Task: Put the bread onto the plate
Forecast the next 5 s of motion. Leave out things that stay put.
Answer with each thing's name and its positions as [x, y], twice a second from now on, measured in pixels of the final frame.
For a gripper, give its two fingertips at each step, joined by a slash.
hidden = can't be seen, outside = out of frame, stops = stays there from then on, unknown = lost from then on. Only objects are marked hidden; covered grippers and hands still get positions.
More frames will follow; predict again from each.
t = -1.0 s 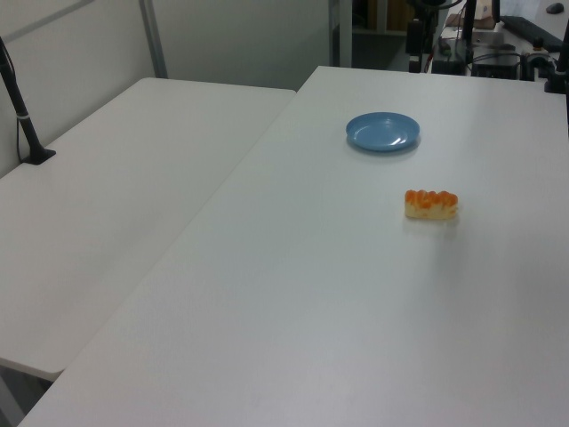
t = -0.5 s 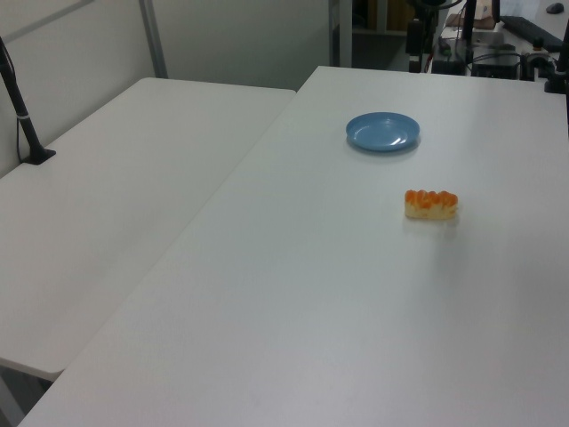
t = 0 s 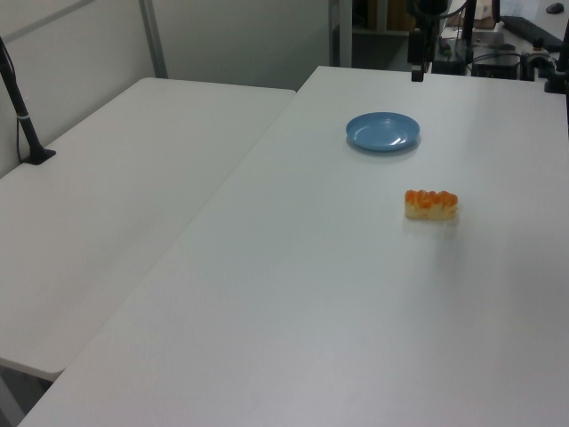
orange-topped bread: [431, 205] [431, 205] [431, 205] [431, 205] [432, 207] [420, 180] [400, 120] [397, 112] [385, 122] [380, 130] [377, 133]
gripper: [428, 63]/[418, 81] [420, 110]/[412, 131] [417, 162]/[411, 185] [430, 188]/[428, 213] [433, 204]/[432, 223] [421, 181]/[420, 191] [400, 122]/[398, 130] [397, 114]/[396, 122] [386, 123]/[383, 132] [383, 124]/[379, 140] [381, 103]/[373, 122]

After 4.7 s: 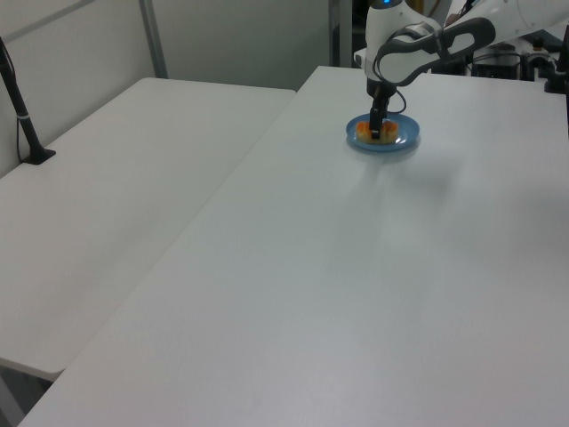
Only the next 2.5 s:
gripper: [383, 117]/[377, 137] [381, 90]/[370, 109] [393, 72]/[379, 91] [429, 58]/[417, 77] [432, 63]/[420, 82] [432, 63]/[420, 82]

